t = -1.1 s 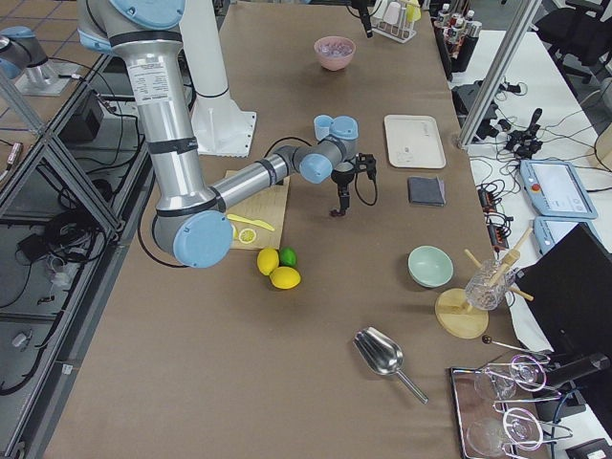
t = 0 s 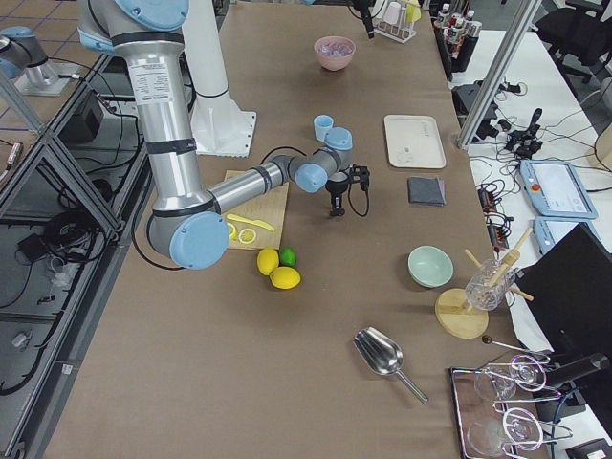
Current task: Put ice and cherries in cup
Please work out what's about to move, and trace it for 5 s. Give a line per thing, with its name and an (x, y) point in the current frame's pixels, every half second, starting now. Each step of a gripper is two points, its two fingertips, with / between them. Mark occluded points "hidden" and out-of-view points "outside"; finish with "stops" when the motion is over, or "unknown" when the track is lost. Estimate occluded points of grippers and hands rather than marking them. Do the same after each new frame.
dark red cherries: (337, 212) (337, 211) (346, 173) (356, 131) (347, 115) (330, 112) (327, 116) (324, 120) (321, 124) stops
robot's left gripper: (368, 30)/(372, 42) (368, 30)/(372, 42) (370, 25)/(373, 37) (372, 6)/(371, 18) outside/(364, 4) outside outside outside outside outside outside
robot's right gripper: (335, 208)/(336, 216) (334, 209)/(334, 210) (343, 187)/(343, 187) (356, 131)/(356, 131) (343, 108)/(343, 109) (326, 112)/(326, 112) (319, 113)/(319, 114) (326, 112)/(328, 123) (344, 125)/(347, 144) (363, 172)/(369, 195) (363, 233)/(370, 262)

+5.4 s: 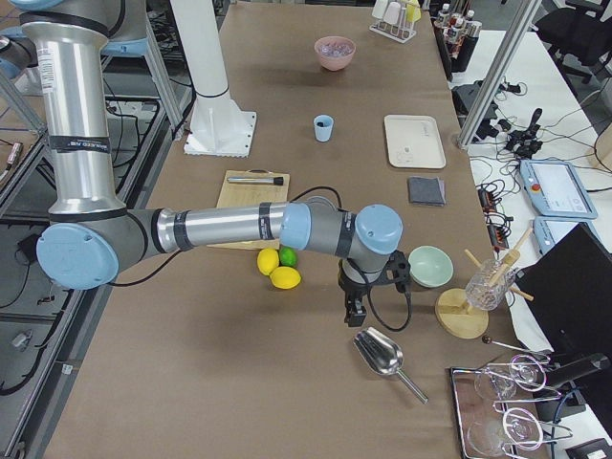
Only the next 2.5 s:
robot's right gripper: (343, 284)/(349, 318) (326, 310)/(329, 346) (335, 305)/(337, 341) stops

